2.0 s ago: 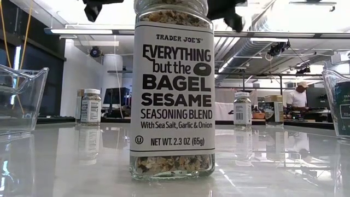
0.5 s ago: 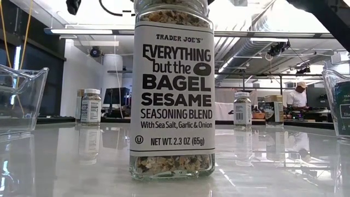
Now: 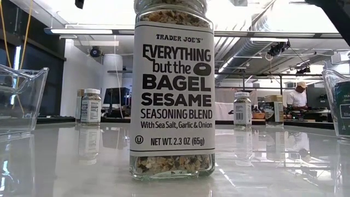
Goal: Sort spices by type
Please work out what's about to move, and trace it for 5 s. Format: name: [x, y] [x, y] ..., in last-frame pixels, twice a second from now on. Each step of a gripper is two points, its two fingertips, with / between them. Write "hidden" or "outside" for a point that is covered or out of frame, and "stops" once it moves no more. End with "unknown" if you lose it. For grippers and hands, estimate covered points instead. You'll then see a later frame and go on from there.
robot's left gripper: outside [131, 8]/[131, 8] [139, 10]/[139, 10] [140, 15]/[140, 15] [140, 16]/[140, 16] [138, 17]/[138, 17] [134, 21]/[134, 21] [135, 21]/[135, 21] [135, 20]/[135, 20] stops
robot's right gripper: [170, 66]/[170, 72] [191, 71]/[199, 72] [188, 87]/[197, 90] [188, 101]/[197, 102] [184, 100]/[195, 102] [201, 86]/[211, 88] [253, 90]/[265, 90] [258, 103]/[272, 102] [260, 103]/[273, 102] [261, 109]/[274, 108] [265, 112]/[277, 111]

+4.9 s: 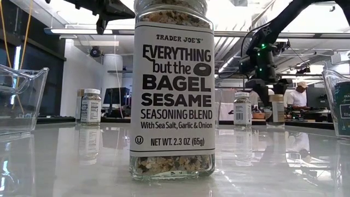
tan-lidded spice jar with dark label: [275, 110] [259, 87] hidden hidden hidden hidden hidden hidden hidden hidden hidden
robot's left gripper: [136, 18]/[136, 18] [136, 19]/[136, 19] [135, 21]/[135, 21] [135, 20]/[135, 20] [135, 22]/[135, 22] [135, 22]/[135, 22] [135, 22]/[135, 22] [134, 23]/[134, 23] stops
robot's right gripper: [262, 112]/[275, 111] [251, 92]/[262, 93] [190, 60]/[199, 67] [176, 75]/[184, 78] [180, 83]/[188, 84] [177, 84]/[184, 85] [196, 92]/[199, 92] [195, 104]/[199, 103] stops

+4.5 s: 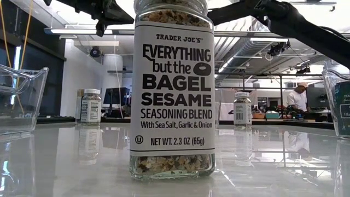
robot's left gripper: [134, 23]/[134, 23] [133, 25]/[133, 25] [133, 26]/[133, 26] [131, 22]/[131, 22] [102, 64]/[102, 64] [87, 74]/[94, 73] [83, 84]/[94, 85] [85, 91]/[96, 91] [88, 85]/[99, 85] [85, 85]/[96, 85] [80, 87]/[94, 88]
robot's right gripper: [194, 103]/[198, 102] [195, 103]/[200, 102] [200, 98]/[204, 98] [192, 76]/[198, 79] [181, 72]/[189, 77] [184, 65]/[191, 72] [182, 63]/[188, 71] [182, 63]/[188, 71] [180, 62]/[187, 70] stops

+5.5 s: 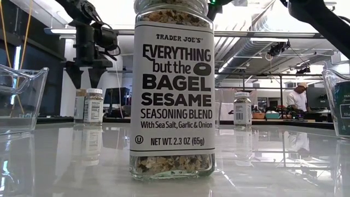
tan-lidded spice jar with dark label: [83, 106] [83, 106] [70, 114] [71, 114] [71, 115] [72, 115] [70, 115] [70, 115] [71, 115] [73, 115] [74, 112]
robot's left gripper: [77, 90]/[91, 91] [79, 91]/[93, 91] [75, 91]/[85, 92] [73, 90]/[83, 92] [70, 97]/[67, 99] [81, 99]/[68, 103] [74, 96]/[66, 102] [74, 99]/[87, 99] [68, 102]/[89, 99] [61, 116]/[83, 113] [66, 120]/[83, 118]
robot's right gripper: [178, 62]/[186, 70] [176, 61]/[184, 69] [176, 61]/[184, 69] [175, 60]/[183, 69] [175, 60]/[183, 68] [173, 58]/[180, 67] stops

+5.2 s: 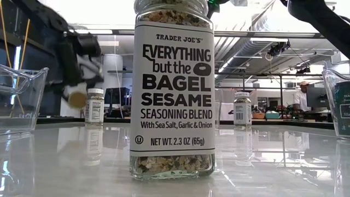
tan-lidded spice jar with dark label: [77, 99] [110, 39] [143, 28] hidden hidden hidden hidden hidden hidden hidden hidden
robot's left gripper: [72, 110]/[88, 107] [107, 50]/[114, 46] [135, 36]/[137, 40] [139, 26]/[141, 32] [138, 12]/[143, 14] [148, 5]/[152, 9] [144, 7]/[149, 11] outside/[147, 5] [146, 0]/[150, 4] [146, 3]/[150, 7] [141, 3]/[148, 11]
robot's right gripper: [171, 58]/[179, 67] [167, 42]/[173, 55] [152, 17]/[155, 36] [153, 20]/[157, 37] [154, 3]/[155, 22] outside/[149, 6] outside/[150, 9] outside/[147, 5] outside/[147, 4] outside/[148, 6] outside/[149, 8]

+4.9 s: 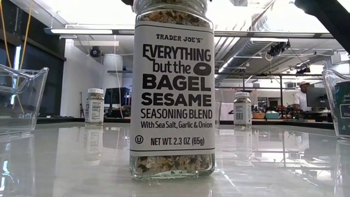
robot's left gripper: [143, 3]/[149, 10] [129, 3]/[137, 13] [130, 17]/[141, 1] [135, 5]/outside outside outside outside outside outside [138, 18]/[143, 10] [165, 59]/[170, 58]
robot's right gripper: outside/[148, 7] outside/[158, 12] [164, 2]/[164, 15] outside/[160, 4] outside outside outside outside outside outside outside

